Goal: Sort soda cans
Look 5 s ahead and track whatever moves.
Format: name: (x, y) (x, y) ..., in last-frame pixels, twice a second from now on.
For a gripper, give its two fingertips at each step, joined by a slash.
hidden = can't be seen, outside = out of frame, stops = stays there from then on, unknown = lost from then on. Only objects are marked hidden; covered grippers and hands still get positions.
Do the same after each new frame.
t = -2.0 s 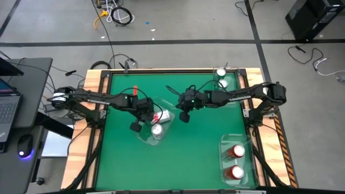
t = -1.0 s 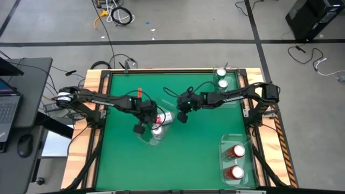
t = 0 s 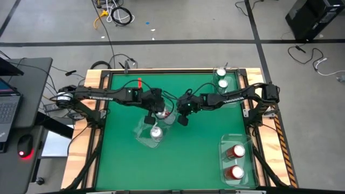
silver soda can: (164, 114) (166, 117) (166, 119) (167, 120) (167, 120) (167, 120) (166, 119) (165, 115) (161, 107) (154, 93) (148, 79)
silver soda can: (156, 134) (156, 135) (156, 135) (156, 135) (156, 135) (156, 135) (156, 133) (155, 130) (152, 121) (149, 107) (146, 94)
clear plastic bin: (156, 124) (155, 124) (155, 124) (155, 124) (155, 124) (155, 124) (154, 123) (153, 120) (150, 112) (145, 100) (140, 88)
robot's left gripper: (163, 109)/(163, 109) (167, 114)/(167, 114) (166, 116)/(166, 116) (163, 112)/(163, 112) (154, 98)/(154, 100) (151, 97)/(155, 103) (154, 97)/(156, 101) (153, 97)/(154, 97) (150, 90)/(150, 90) (141, 79)/(141, 79) (130, 69)/(130, 69)
robot's right gripper: (175, 112)/(175, 112) (175, 112)/(175, 112) (176, 112)/(176, 112) (177, 110)/(177, 110) (183, 103)/(183, 102) (184, 104)/(185, 103) stops

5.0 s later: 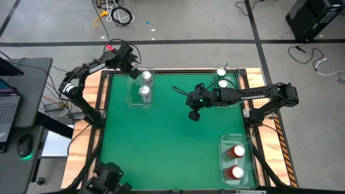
red soda can: (235, 152) (235, 152) (235, 152) (235, 152) (235, 152) (234, 151) (230, 147) (218, 133) (211, 125) stops
red soda can: (233, 172) (233, 172) (233, 172) (233, 172) (233, 172) (233, 172) (231, 168) (224, 151) (219, 142) stops
clear plastic bin: (238, 161) (238, 161) (238, 161) (238, 161) (238, 161) (237, 160) (234, 156) (223, 139) (216, 131) stops
robot's left gripper: (130, 69)/(130, 69) (126, 67)/(127, 68) (124, 63)/(129, 67) (128, 55)/(133, 59) (134, 62)/(138, 67) (135, 63)/(139, 68) (135, 63)/(139, 68) (135, 63)/(139, 68) (134, 64)/(138, 69) (136, 66)/(139, 70) (140, 71)/(140, 71)
robot's right gripper: (186, 105)/(186, 104) (186, 105)/(186, 104) (188, 105)/(189, 101) (211, 125)/(213, 120) (218, 140)/(224, 134) (216, 146)/(222, 142) (212, 141)/(214, 140) (201, 130)/(202, 129) (189, 121)/(191, 117) (206, 131)/(206, 131) (229, 152)/(229, 152)

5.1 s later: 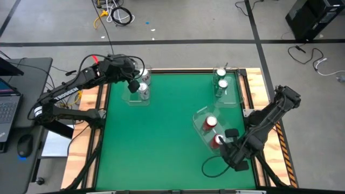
red soda can: (209, 123) (208, 121) (201, 106) (197, 94) (195, 85) (193, 78) (193, 78) (193, 78) (186, 78) (184, 78) (183, 78)
red soda can: (217, 141) (215, 139) (205, 123) (198, 111) (194, 100) (191, 92) (191, 92) (191, 92) (184, 92) (183, 93) (180, 93)
clear plastic bin: (214, 130) (212, 127) (204, 112) (199, 101) (196, 91) (194, 84) (194, 84) (194, 84) (186, 84) (184, 85) (183, 85)
robot's right gripper: (231, 152)/(231, 152) (226, 149)/(226, 149) (214, 135)/(214, 135) (199, 119)/(199, 119) (192, 101)/(192, 101) (192, 92)/(192, 92) (208, 79)/(208, 79) (208, 82)/(208, 82) (199, 83)/(199, 83) (207, 92)/(207, 92) (198, 97)/(198, 97)

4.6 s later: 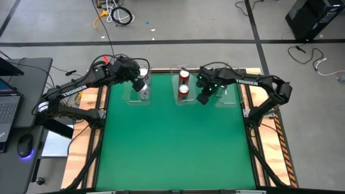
green soda can: (219, 77) (219, 77) (219, 77) (219, 77) (218, 76) (214, 74) stops
green soda can: (221, 88) (221, 88) (221, 88) (221, 88) (218, 87) (212, 84) (211, 84) stops
clear plastic bin: (227, 87) (227, 87) (227, 87) (227, 87) (226, 86) (220, 85) (219, 85) stops
robot's right gripper: (204, 94)/(204, 94) (200, 96)/(200, 96) (236, 81)/(236, 81) (246, 87)/(246, 87) (239, 91)/(239, 91) (236, 88)/(236, 88) (232, 81)/(232, 81) (231, 82)/(231, 82) (209, 94)/(210, 93) (206, 103)/(208, 98) (206, 102)/(207, 99)

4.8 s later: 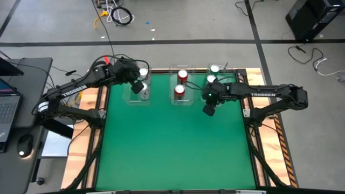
green soda can: (213, 73) (213, 74) (213, 74) (207, 76) (199, 78) (197, 74) stops
green soda can: (209, 84) (209, 84) (209, 84) (205, 86) (201, 89) (197, 85) stops
clear plastic bin: (217, 85) (217, 85) (217, 85) (213, 87) (208, 89) (205, 85) stops
robot's left gripper: (139, 74)/(139, 74) (139, 74)/(139, 74) (139, 74)/(139, 74) (139, 74)/(139, 74) (139, 74)/(139, 74) (139, 75)/(139, 75) (139, 78)/(139, 78) (130, 82)/(130, 82) (118, 78)/(118, 78) (122, 82)/(122, 82) (127, 87)/(127, 87)
robot's right gripper: (206, 102)/(207, 100) (208, 104)/(211, 98) (206, 102)/(207, 100) (204, 105)/(204, 105) (206, 105)/(206, 105) (200, 101)/(200, 101) (200, 101)/(200, 100) (207, 98)/(209, 93) (215, 91)/(215, 90) (221, 87)/(221, 87) (217, 86)/(217, 86)

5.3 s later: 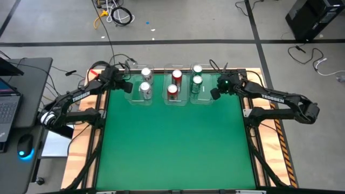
silver soda can: (147, 76) (151, 76) (154, 76) stops
silver soda can: (146, 91) (151, 91) stops
clear plastic bin: (140, 85) (144, 85) stops
robot's left gripper: (127, 82)/(127, 82) (132, 86)/(132, 86) (134, 83)/(134, 83) (133, 77)/(133, 77) (132, 78)/(132, 78) (136, 82)/(136, 82) (137, 85)/(137, 85) (138, 87)/(138, 87) (137, 91)/(137, 91) (133, 99)/(133, 99) (134, 110)/(134, 110)
robot's right gripper: (217, 85)/(217, 85) (217, 86)/(217, 86) (216, 84)/(216, 84) (216, 81)/(216, 81) (207, 96)/(207, 96) (206, 107)/(206, 107) (212, 110)/(212, 110) (215, 112)/(215, 112) (216, 109)/(216, 109) stops

